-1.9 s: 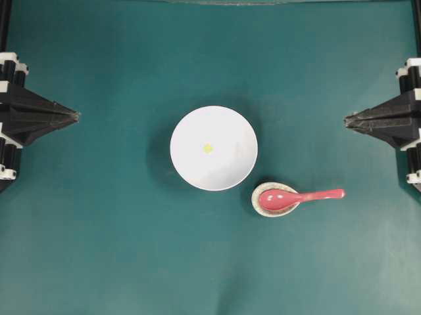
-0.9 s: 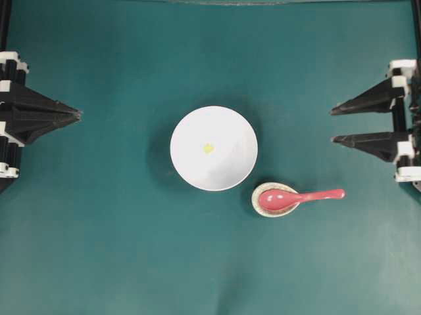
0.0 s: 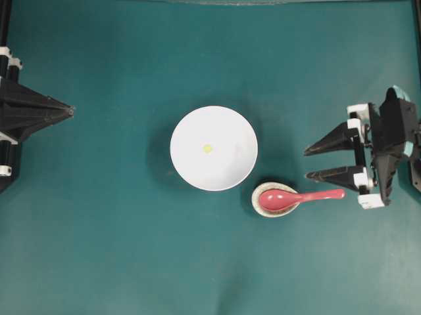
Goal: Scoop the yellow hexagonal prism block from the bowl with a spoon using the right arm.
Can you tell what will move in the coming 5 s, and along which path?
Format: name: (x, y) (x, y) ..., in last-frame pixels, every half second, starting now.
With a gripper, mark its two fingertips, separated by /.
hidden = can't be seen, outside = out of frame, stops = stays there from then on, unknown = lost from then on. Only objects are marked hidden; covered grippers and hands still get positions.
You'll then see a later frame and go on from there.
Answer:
red ceramic spoon: (299, 199) (299, 199) (299, 199) (299, 199) (299, 200) (296, 198) (279, 169) (266, 143) (253, 146) (241, 146) (231, 144)
yellow hexagonal prism block: (208, 148) (208, 148) (208, 148) (208, 148) (208, 148) (208, 148) (208, 148) (208, 148) (207, 148) (203, 147) (194, 145)
robot's right gripper: (312, 184)/(309, 144) (314, 202)/(310, 164) (313, 216)/(309, 179) (312, 214)/(309, 178) (312, 208)/(310, 186) (315, 212)/(312, 188) (297, 182)/(296, 159) (277, 152)/(280, 130) (256, 154)/(259, 132) (247, 154)/(250, 133) (234, 150)/(238, 129)

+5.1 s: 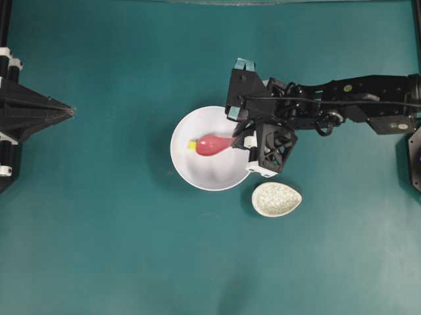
red ceramic spoon: (230, 143) (222, 139) (220, 133) (247, 146) (250, 152) (242, 149) (231, 145) (219, 141) (212, 144) (209, 146) (210, 146)
yellow hexagonal prism block: (192, 145) (186, 150) (216, 154) (217, 155) (215, 154) (208, 152) (197, 149) (185, 147) (179, 149) stops
robot's right gripper: (233, 149)/(236, 129) (227, 146)/(230, 124) (226, 141)/(230, 119) (259, 153)/(266, 132) (263, 162)/(269, 142) (248, 158)/(255, 139) (230, 148)/(237, 128) (221, 144)/(228, 125) (214, 150)/(221, 130) (211, 152)/(218, 132) (210, 152)/(217, 132)

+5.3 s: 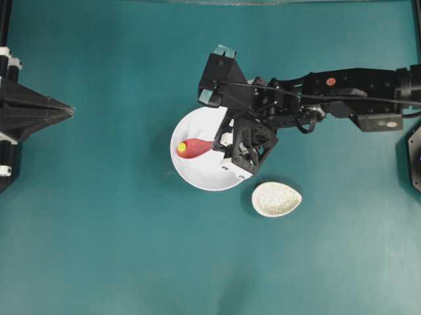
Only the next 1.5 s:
red ceramic spoon: (210, 146) (224, 133) (237, 120) (248, 110)
yellow hexagonal prism block: (182, 147) (197, 133) (212, 120) (224, 109)
robot's right gripper: (212, 152)/(219, 131) (226, 138)/(232, 116) (266, 122)/(270, 97) (267, 122)/(271, 97)

